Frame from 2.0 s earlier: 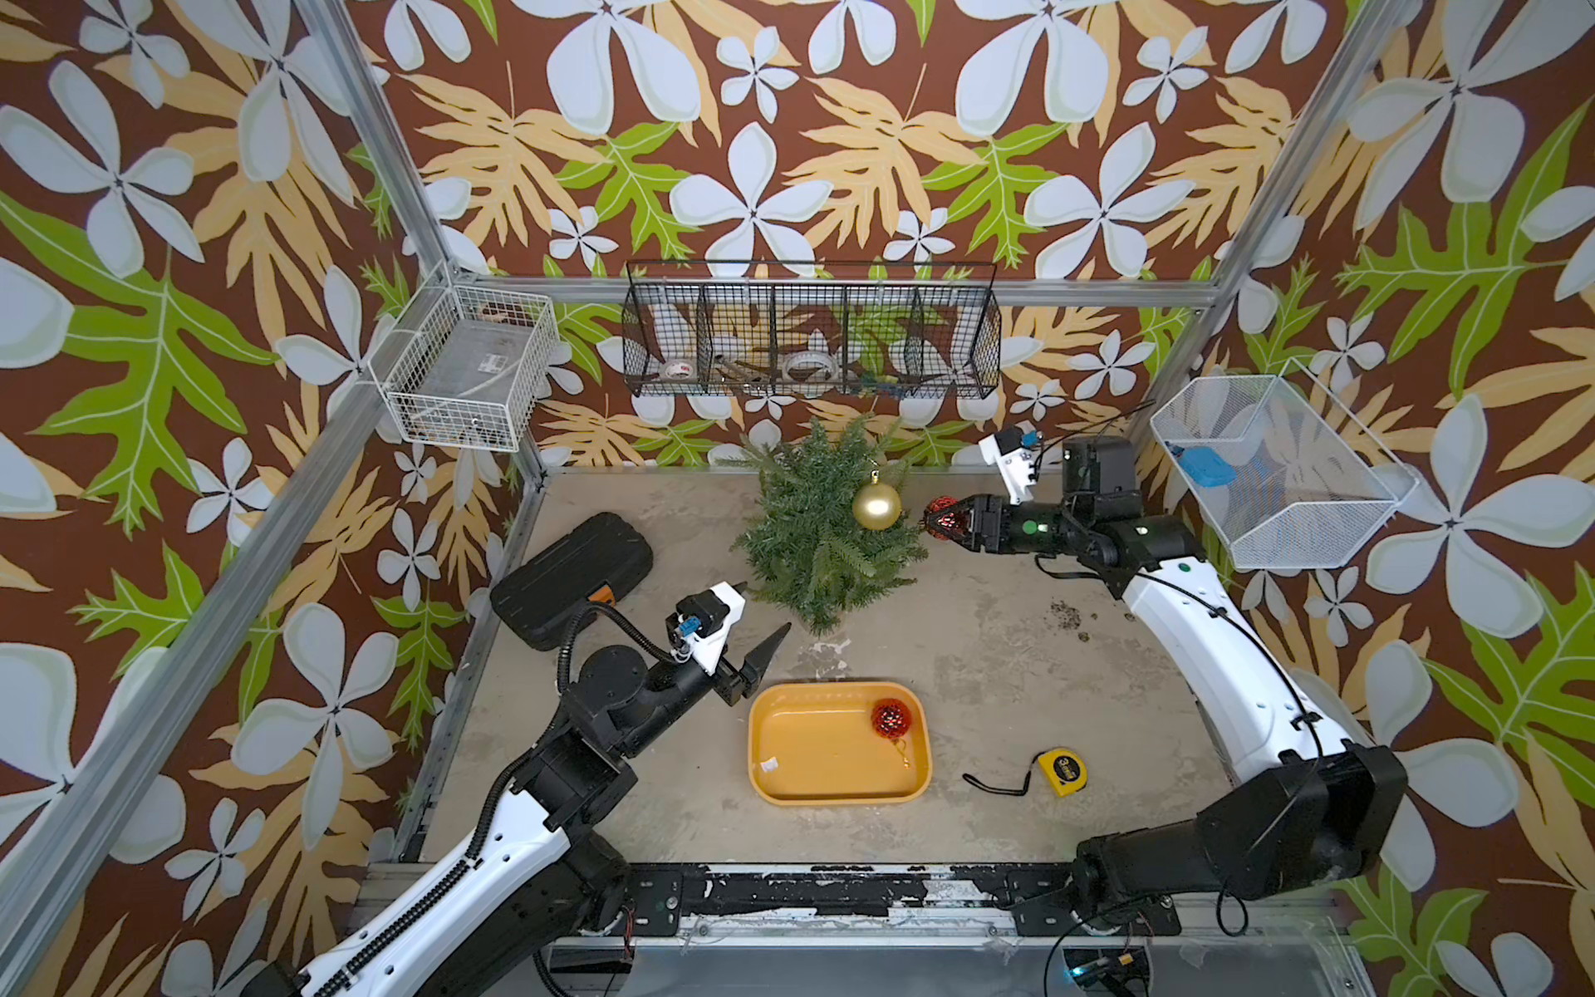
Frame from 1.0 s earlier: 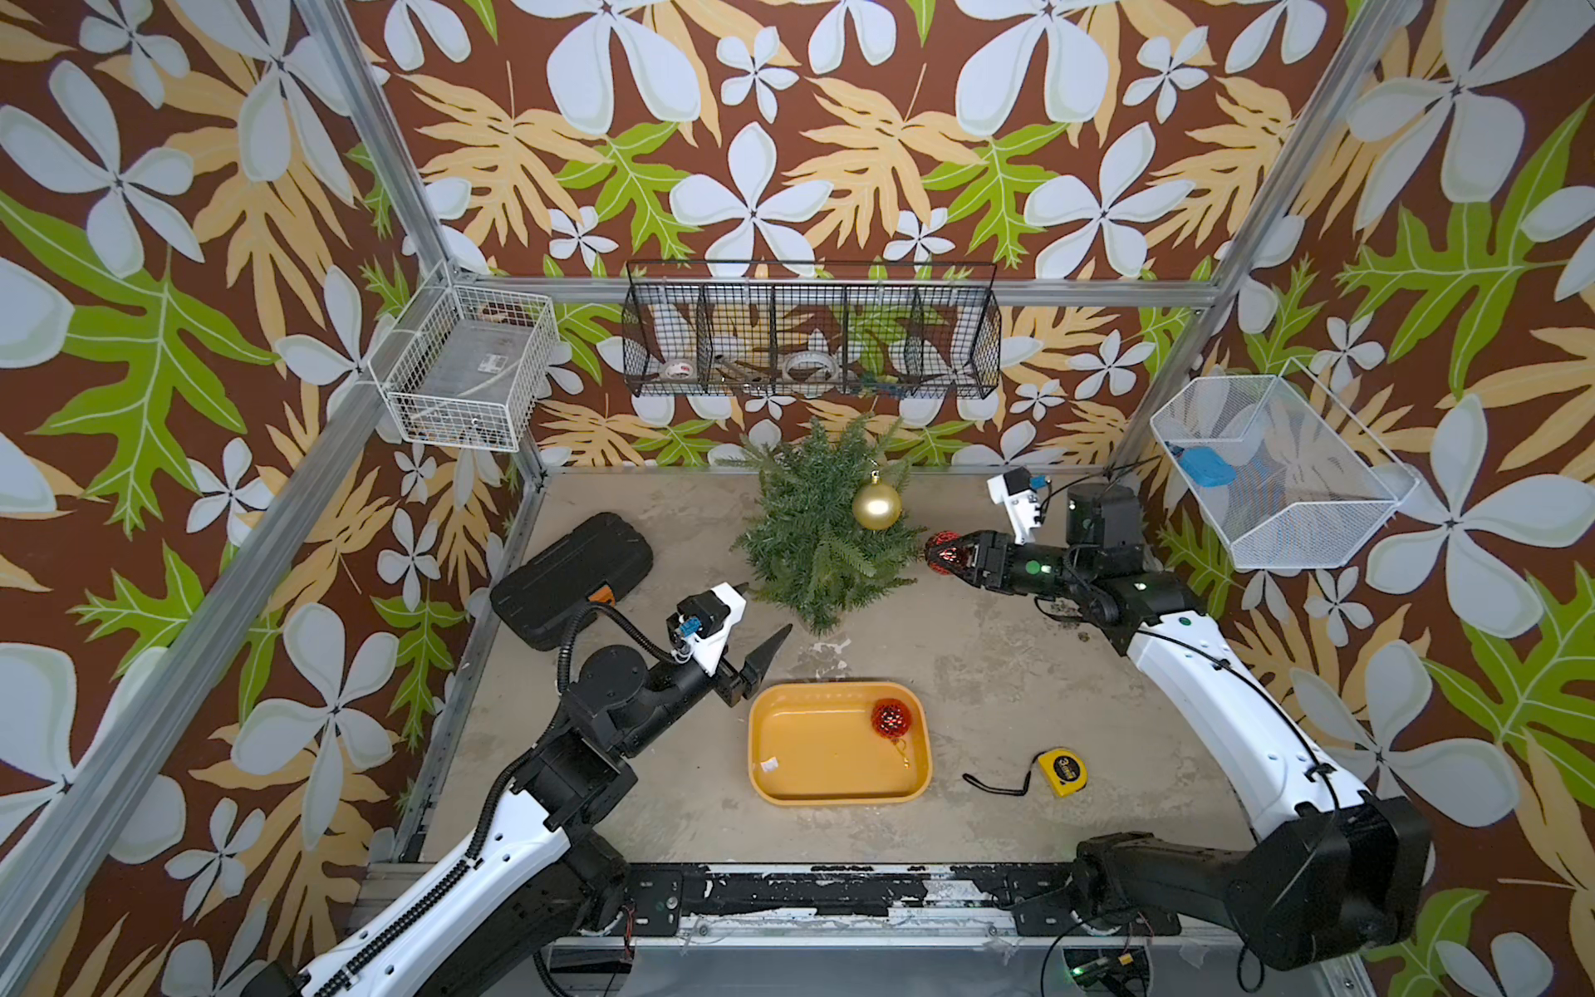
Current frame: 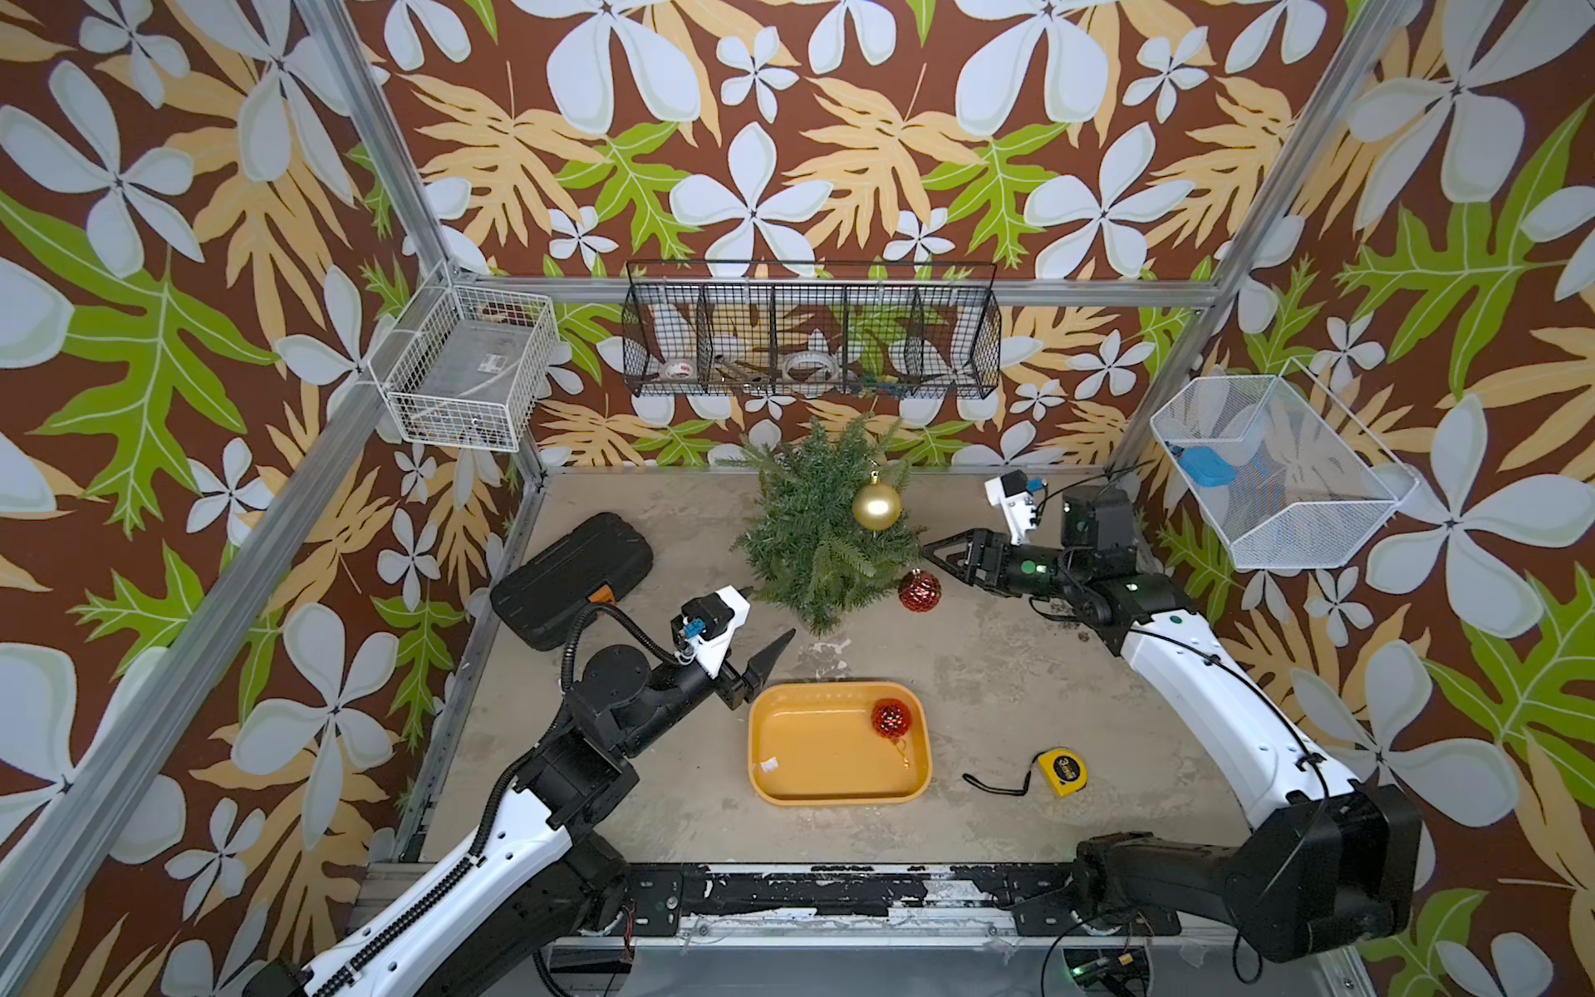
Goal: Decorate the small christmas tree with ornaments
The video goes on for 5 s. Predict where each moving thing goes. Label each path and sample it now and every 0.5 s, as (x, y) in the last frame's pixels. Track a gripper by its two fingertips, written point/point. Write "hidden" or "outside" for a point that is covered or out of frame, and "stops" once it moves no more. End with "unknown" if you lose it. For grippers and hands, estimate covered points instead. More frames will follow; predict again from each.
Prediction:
red ball ornament: (892, 718) (892, 718) (892, 718) (892, 718) hidden hidden hidden hidden hidden hidden (875, 675)
robot's left gripper: (753, 591)/(792, 631) (752, 590)/(792, 631) (753, 592)/(792, 631) (750, 614)/(789, 651) (739, 611)/(780, 647) (738, 610)/(780, 647) (739, 611)/(780, 647) (739, 611)/(780, 647) (738, 611)/(779, 648) (751, 615)/(789, 649) (800, 672)/(830, 702)
robot's right gripper: (925, 551)/(946, 561) (929, 548)/(950, 556) (929, 587)/(954, 590) (892, 703)/(922, 697) (859, 723)/(901, 716) (868, 729)/(909, 722) (849, 718)/(890, 712) (845, 722)/(885, 715) (844, 712)/(880, 706) (852, 692)/(885, 677) (859, 696)/(882, 654)

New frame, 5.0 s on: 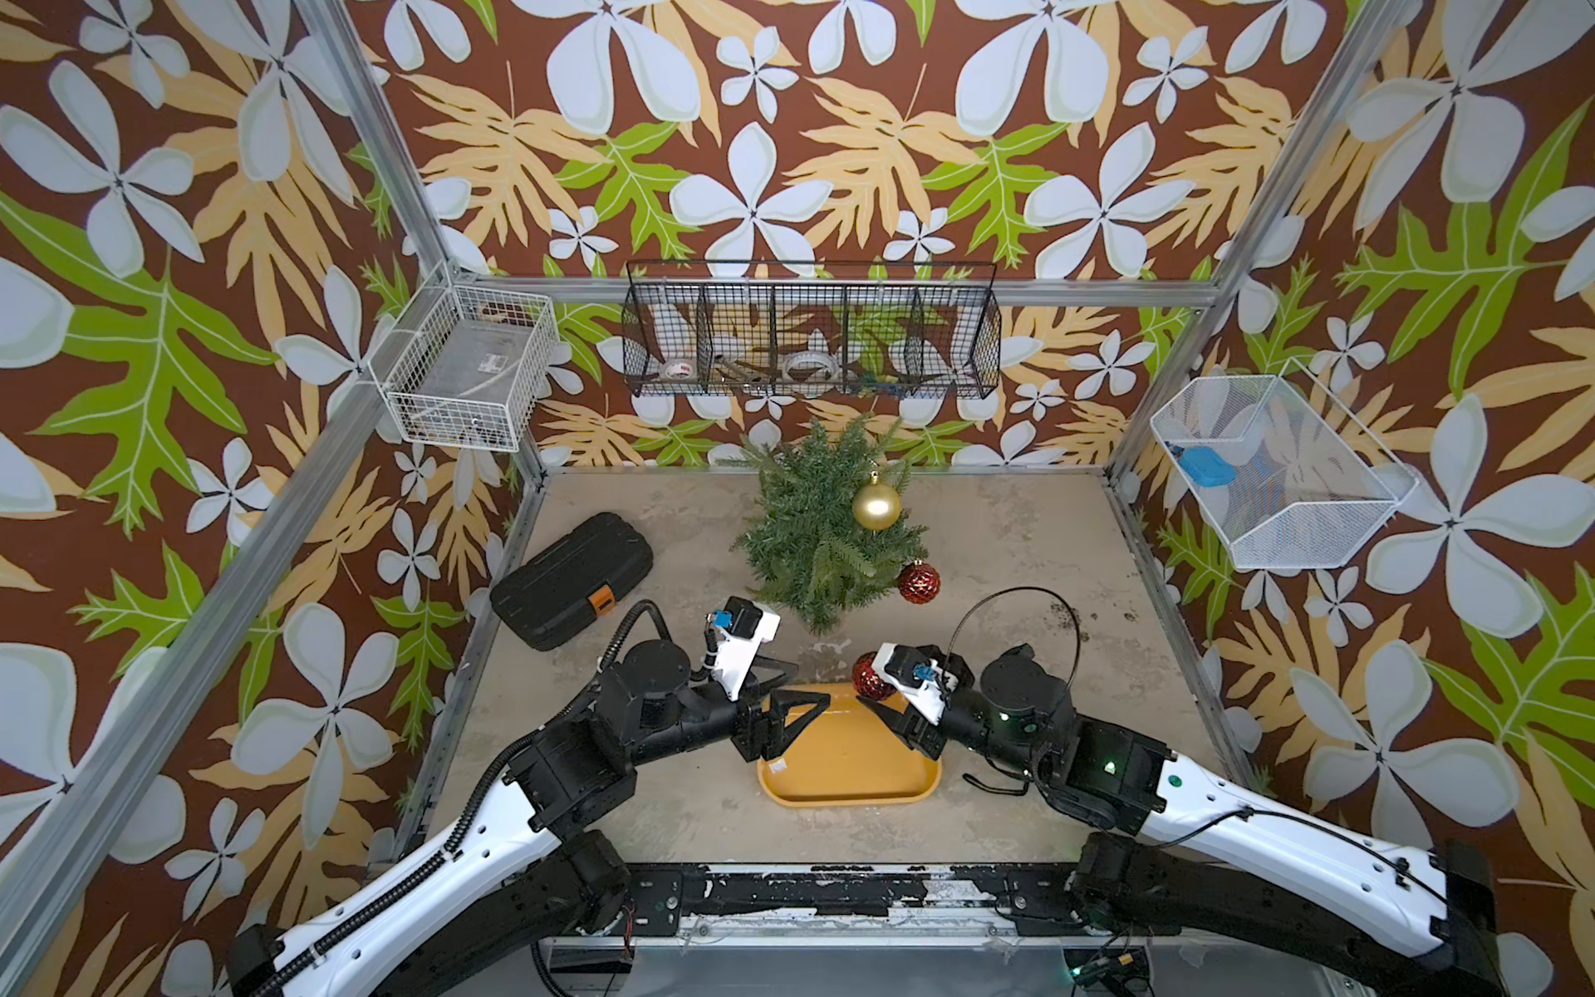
red ball ornament: (875, 675) (860, 683) (862, 683) (860, 683) (857, 685) (850, 683) (806, 687) (795, 697) (792, 705) (789, 703) (783, 695)
robot's left gripper: (800, 672)/(829, 702) (826, 692)/(861, 718) (847, 679)/(883, 703) (856, 680)/(889, 701) (857, 683)/(888, 700) (850, 675)/(879, 694) (814, 664)/(833, 702) (810, 680)/(819, 733) (809, 680)/(818, 734) (805, 678)/(814, 732) (799, 669)/(812, 719)
robot's right gripper: (859, 696)/(882, 654) (850, 709)/(863, 660) (853, 710)/(865, 661) (851, 709)/(862, 662) (851, 710)/(861, 664) (859, 716)/(875, 651) (881, 737)/(893, 670) (854, 736)/(855, 674) (835, 720)/(836, 681) (834, 697)/(835, 683) (843, 687)/(844, 678)

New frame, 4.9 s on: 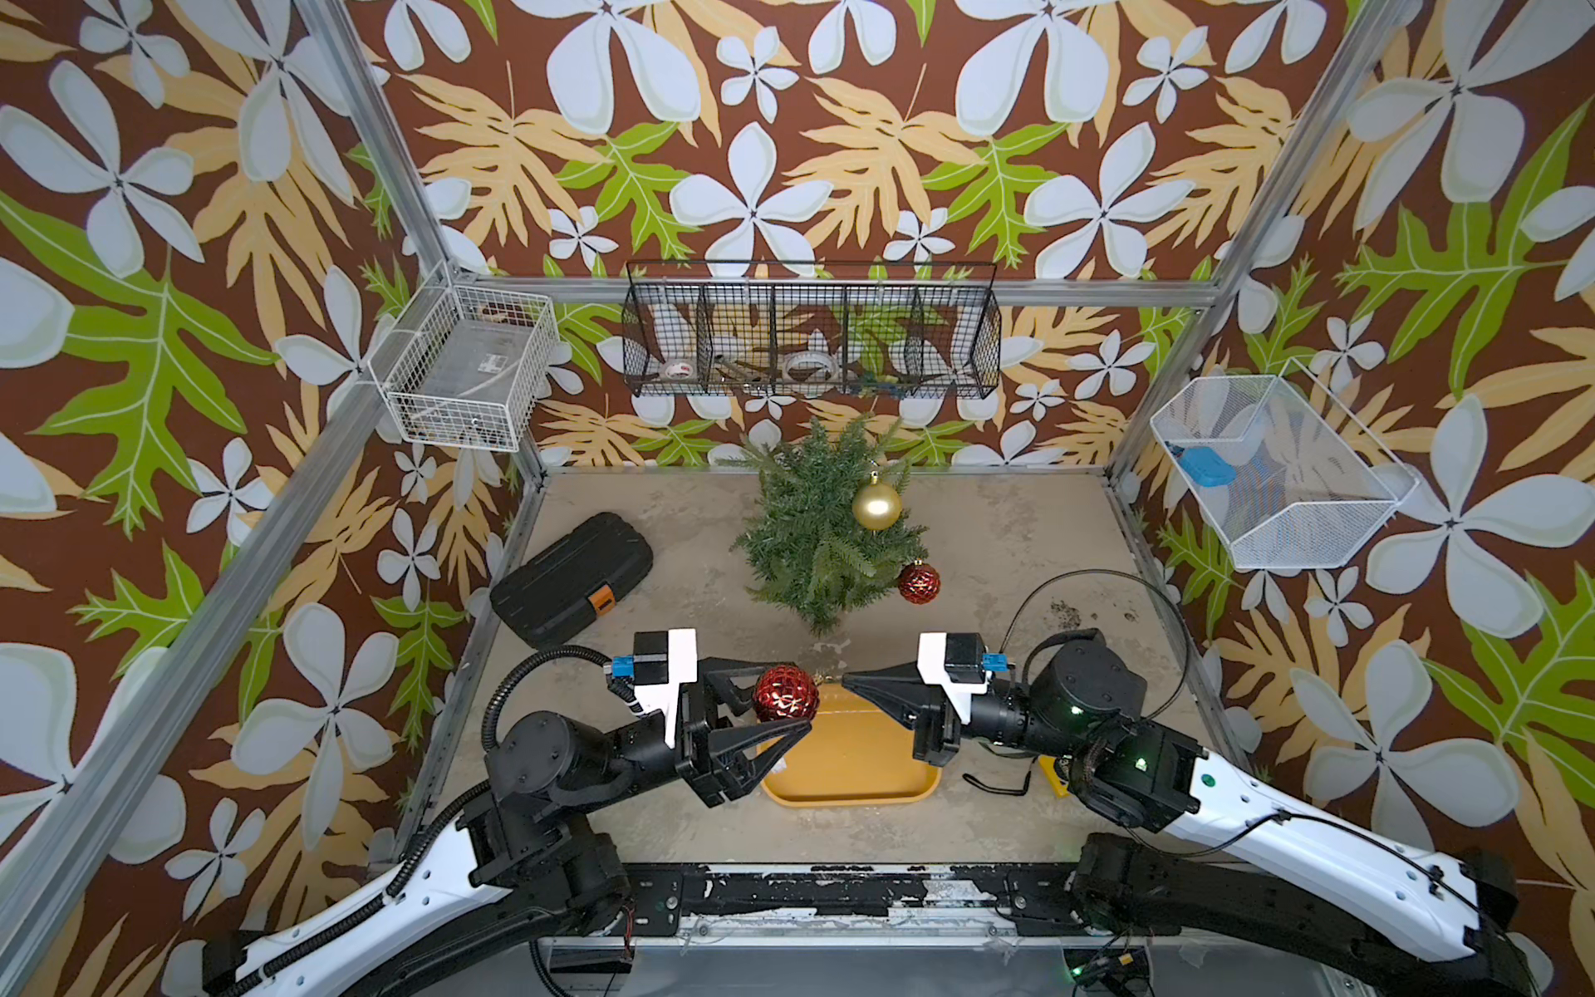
red ball ornament: (783, 695) (783, 694) (782, 693) (780, 690) (783, 685) (801, 663) (792, 646) (789, 631) (787, 618) (786, 606) (785, 593)
robot's left gripper: (799, 670)/(811, 721) (799, 668)/(811, 718) (797, 667)/(809, 716) (794, 665)/(807, 714) (793, 664)/(807, 712) (807, 651)/(829, 683) (795, 633)/(813, 652) (796, 622)/(811, 644) (797, 602)/(813, 623) (797, 593)/(812, 613) (790, 581)/(806, 600)
robot's right gripper: (842, 682)/(843, 679) (832, 730)/(837, 670) (815, 703)/(817, 675) (812, 695)/(815, 671) (812, 691)/(813, 680) (836, 651)/(837, 649) (843, 622)/(844, 620) (842, 606)/(843, 605) (843, 605)/(845, 603) (838, 599)/(839, 597) (844, 582)/(846, 580)

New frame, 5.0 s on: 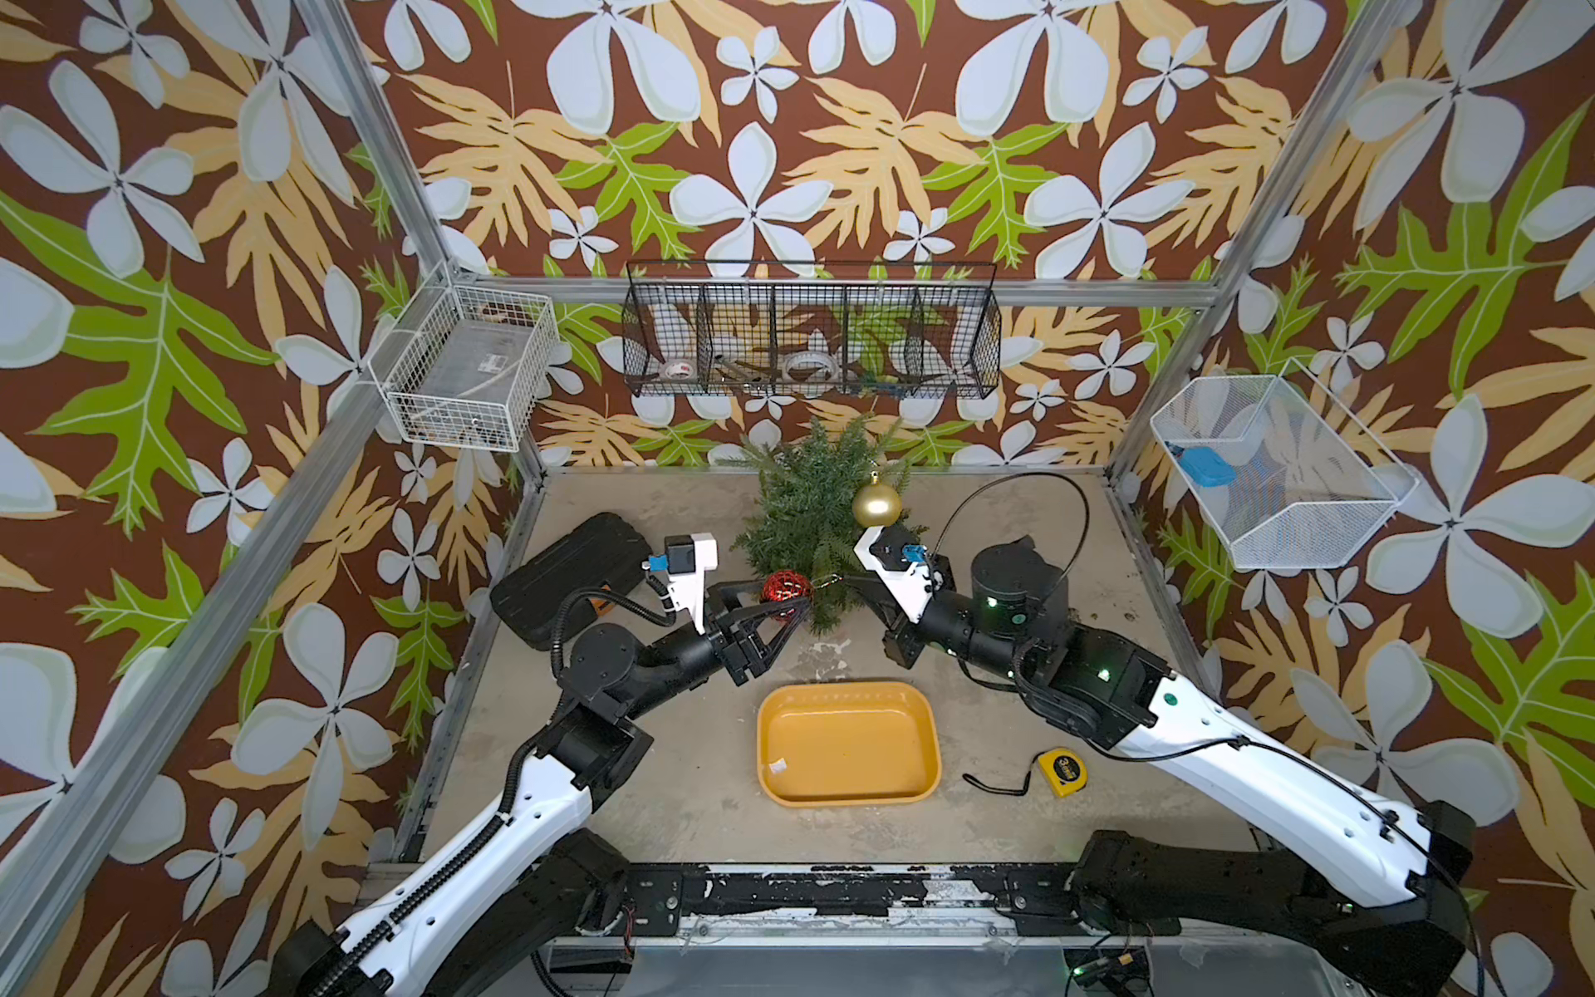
red ball ornament: (785, 593) (794, 593) (795, 593) (795, 591) (790, 585) (790, 599) (807, 623) (818, 614) stops
robot's left gripper: (790, 581)/(806, 600) (798, 581)/(813, 601) (801, 582)/(817, 600) (799, 581)/(816, 598) (794, 572)/(811, 589) (796, 590)/(810, 607) (786, 605)/(807, 632) (763, 607)/(794, 633) (743, 602)/(781, 625) (663, 606)/(726, 609) (611, 635)/(681, 628)
robot's right gripper: (844, 582)/(846, 580) (837, 583)/(838, 582) (838, 582)/(839, 580) (843, 577)/(845, 575) (837, 570)/(839, 568) (837, 572)/(838, 570) (833, 578)/(834, 576) (831, 577)/(833, 576) (835, 580)/(855, 552) (930, 568)/(997, 532) (1040, 624)/(1109, 636)

